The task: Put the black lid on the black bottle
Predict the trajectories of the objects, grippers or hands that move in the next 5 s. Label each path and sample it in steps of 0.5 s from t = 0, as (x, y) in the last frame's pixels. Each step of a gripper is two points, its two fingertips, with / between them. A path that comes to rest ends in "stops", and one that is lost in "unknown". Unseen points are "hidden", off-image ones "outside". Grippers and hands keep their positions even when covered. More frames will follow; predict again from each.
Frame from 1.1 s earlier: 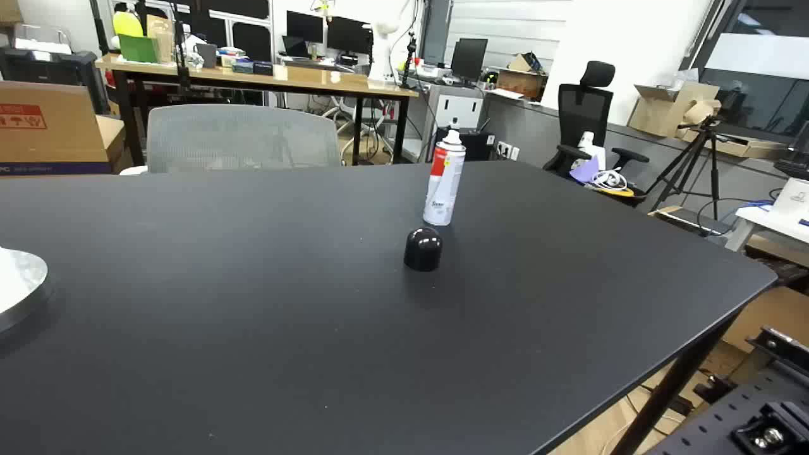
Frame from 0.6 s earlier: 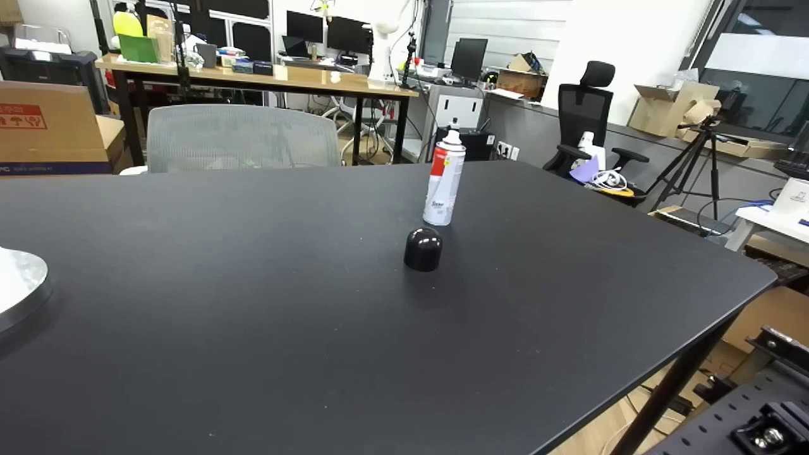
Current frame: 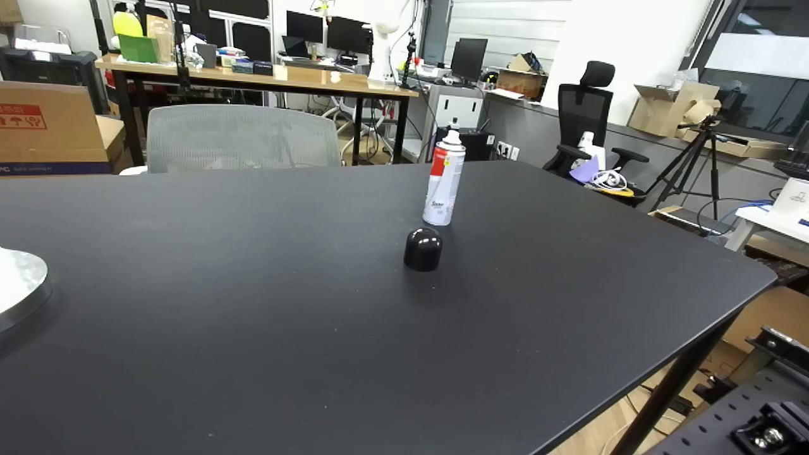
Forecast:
black domed lid: (423, 249) (423, 249) (423, 249) (423, 249) (423, 249) (423, 249) (423, 249) (423, 226) (421, 176) (431, 127) (447, 103)
gripper: outside (590, 61)/(543, 40) (537, 148)/(486, 144) (517, 181)/(474, 187) (498, 192)/(459, 205) (451, 217)/(416, 236) (431, 231)/(403, 249) (419, 229)/(401, 241) (419, 173)/(399, 181) (431, 117)/(410, 121) (453, 96)/(431, 96)

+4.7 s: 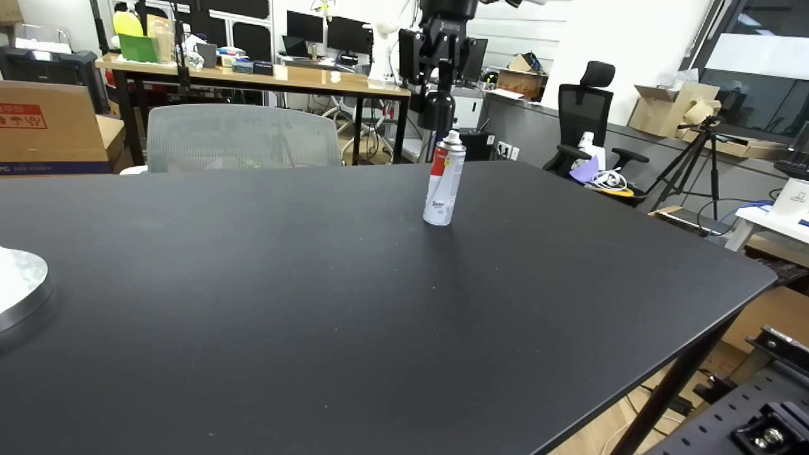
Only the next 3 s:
black domed lid: (436, 111) (453, 98) (452, 111) (450, 121) (451, 126) (453, 132) (453, 134)
gripper: (438, 107)/(417, 109) (457, 96)/(435, 96) (458, 114)/(436, 115) (452, 119)/(431, 120) (453, 122)/(431, 124) (457, 128)/(436, 129) (466, 130)/(433, 131)

